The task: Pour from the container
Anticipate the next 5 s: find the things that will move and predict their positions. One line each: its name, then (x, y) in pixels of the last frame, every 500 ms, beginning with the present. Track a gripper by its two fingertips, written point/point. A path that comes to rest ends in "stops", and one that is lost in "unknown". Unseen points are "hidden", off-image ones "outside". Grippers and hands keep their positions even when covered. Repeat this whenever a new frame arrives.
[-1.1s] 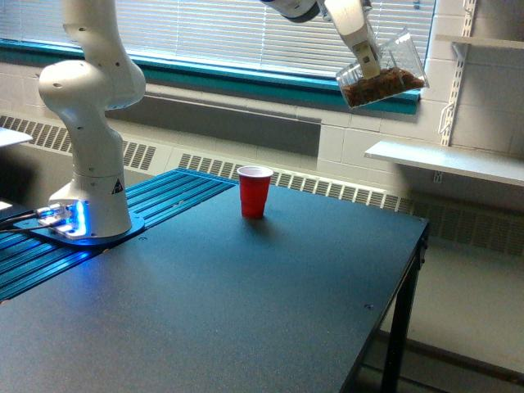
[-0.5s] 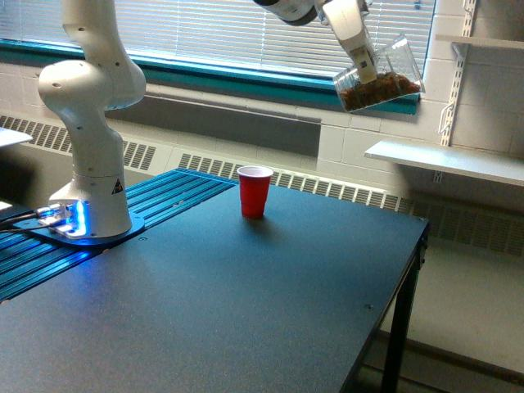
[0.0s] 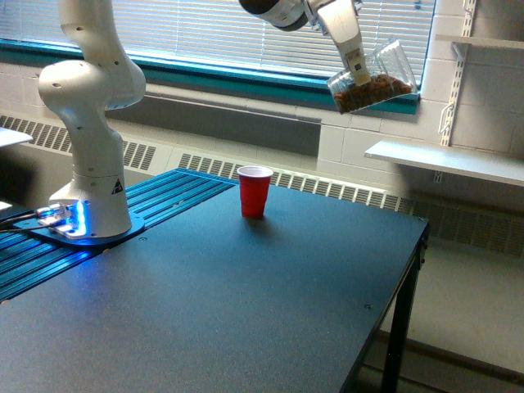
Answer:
clear plastic container: (373, 78) (359, 79) (347, 81) (329, 84) (310, 85) (293, 88) (282, 97) (287, 98) (276, 99) (265, 100) (258, 102)
brown nuts: (369, 93) (357, 94) (346, 97) (328, 99) (307, 101) (288, 104) (276, 111) (280, 113) (269, 113) (258, 114) (252, 116)
gripper: (365, 91)/(366, 91) (353, 92)/(353, 93) (341, 94)/(340, 95) (325, 96)/(323, 96) (308, 91)/(306, 92) (289, 100)/(287, 101) (280, 107)/(278, 108) (285, 108)/(282, 109) (275, 114)/(272, 114) (262, 113)/(259, 114) (259, 109)/(256, 110)

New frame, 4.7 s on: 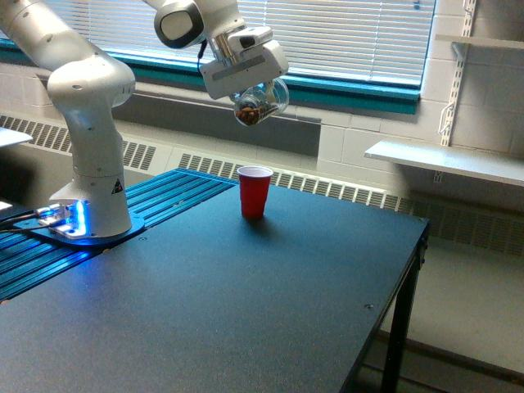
clear plastic container: (260, 100) (257, 104) (254, 107) (251, 113) (246, 120) (243, 127) (241, 132) (240, 136) (240, 139) stops
brown nuts: (254, 114) (250, 117) (246, 120) (242, 124) (238, 131) (235, 137) (233, 143) (234, 149) (237, 152) (244, 157) hidden
gripper: (261, 109)/(258, 110) (257, 111)/(255, 111) (254, 114)/(251, 115) (250, 120)/(247, 120) (246, 127)/(243, 127) (243, 134)/(240, 134) (240, 139)/(237, 139) (239, 143)/(236, 143) (238, 145)/(235, 145) (241, 145)/(238, 145) (243, 143)/(240, 144)

